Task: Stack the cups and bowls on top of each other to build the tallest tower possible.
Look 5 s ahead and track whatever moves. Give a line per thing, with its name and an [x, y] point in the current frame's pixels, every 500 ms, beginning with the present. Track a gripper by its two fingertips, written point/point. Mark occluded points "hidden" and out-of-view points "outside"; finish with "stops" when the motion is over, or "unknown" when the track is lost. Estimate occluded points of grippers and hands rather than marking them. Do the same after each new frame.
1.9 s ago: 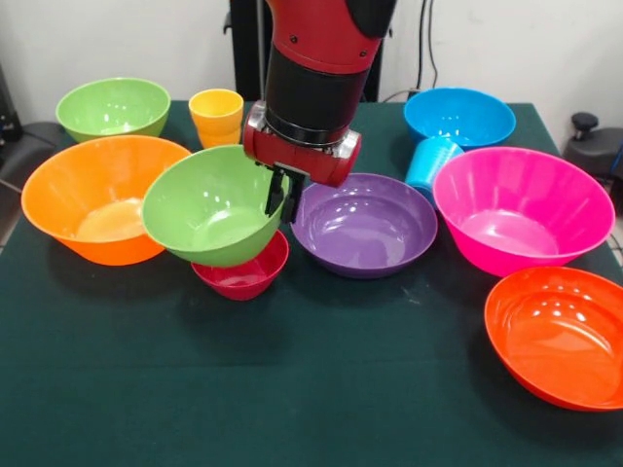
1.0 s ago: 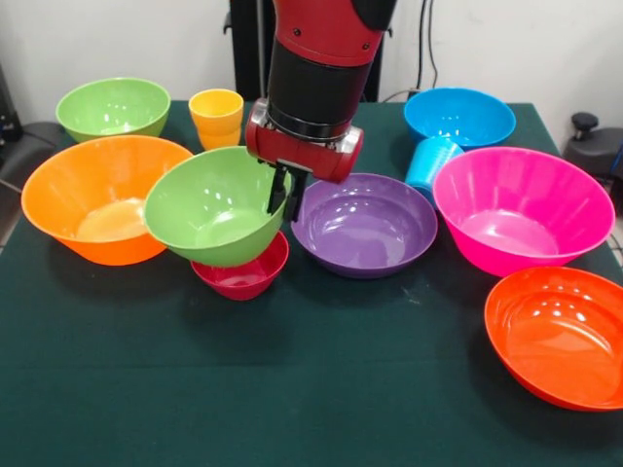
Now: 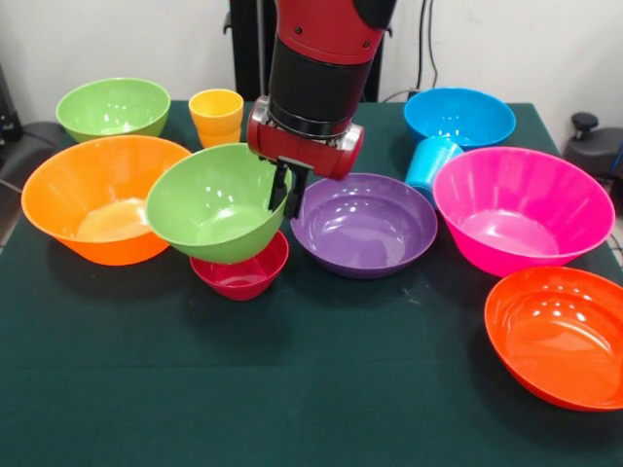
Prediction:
green bowl: [219, 202] [220, 202] [220, 202] [221, 204] [221, 212] [222, 213] [226, 217] [235, 227] stops
gripper: [285, 218]/[285, 218] [286, 217]/[286, 217] [286, 217]/[286, 217] [287, 218]/[287, 218] [288, 224]/[288, 224] [288, 227]/[288, 227] [295, 230]/[289, 228] [314, 238]/[276, 227] [316, 231]/[279, 220] [317, 224]/[280, 214] [323, 214]/[284, 202]

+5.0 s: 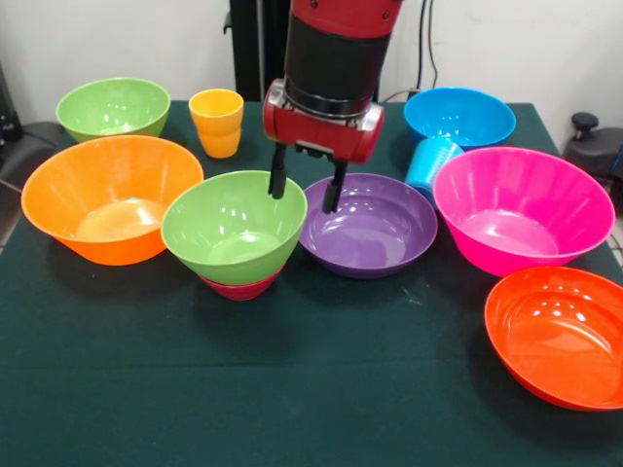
gripper: [324, 212]/[285, 201] [346, 187]/[305, 176] [401, 150]/[361, 138] [469, 125]/[429, 111] [447, 132]/[408, 118] [418, 127]/[379, 112] [424, 118]/[388, 101] [407, 136]/[375, 118] [367, 176]/[338, 157] [342, 199]/[318, 178] [340, 225]/[317, 203]

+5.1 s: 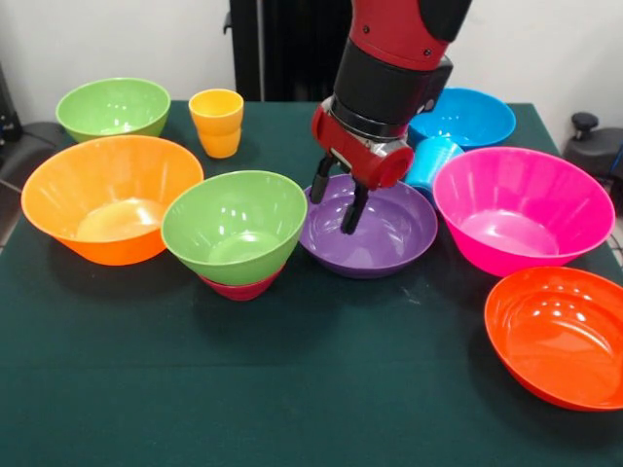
gripper: [341, 230]/[318, 207] [346, 239]/[323, 216] [354, 249]/[330, 226] [362, 265]/[337, 241] [366, 267]/[342, 243] [381, 274]/[357, 250] [390, 290]/[366, 266] [387, 294]/[365, 271] [391, 284]/[370, 260] [393, 282]/[371, 259] [389, 278]/[376, 263]

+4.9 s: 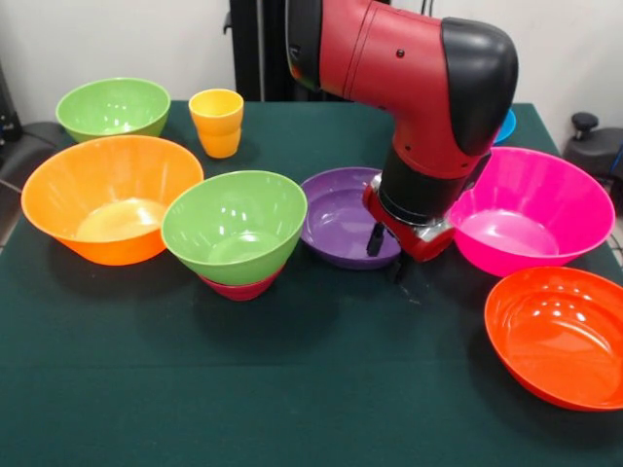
shallow purple bowl: [358, 218] [357, 213] [368, 194] [381, 151] [391, 105] [341, 52] [278, 48] [214, 130] [212, 169] [233, 154] [238, 151]
gripper: [392, 282]/[372, 259] [386, 263]/[383, 260] [400, 242]/[400, 242] [429, 185]/[429, 185] [443, 139]/[443, 139] [398, 91]/[398, 91] [332, 76]/[332, 76] [238, 175]/[238, 175] [252, 213]/[252, 213] [277, 180]/[277, 180] [281, 181]/[281, 181]

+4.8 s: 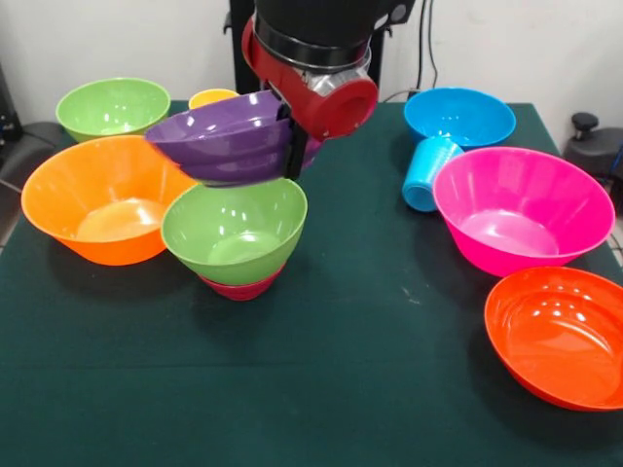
shallow purple bowl: [237, 137] [238, 171] [237, 200] [238, 216] [240, 195] [236, 177] [238, 196] [241, 206] [243, 211] stops
gripper: [280, 172]/[280, 172] [280, 210]/[280, 210] [278, 250]/[278, 250] [284, 259]/[284, 259] [292, 239]/[292, 239] [281, 224]/[281, 224] [272, 238]/[266, 230] [277, 243]/[254, 212] [266, 214]/[242, 181] [260, 192]/[234, 158] [263, 193]/[237, 158]

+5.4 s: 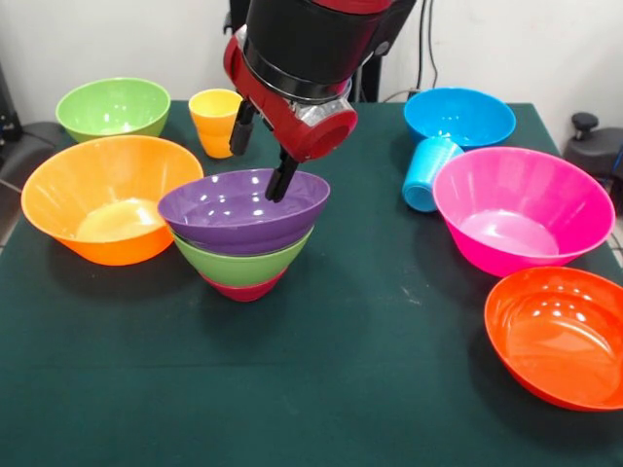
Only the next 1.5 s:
gripper: [264, 194]/[238, 160] [265, 213]/[240, 179] [269, 221]/[244, 189] [267, 162]/[243, 130]

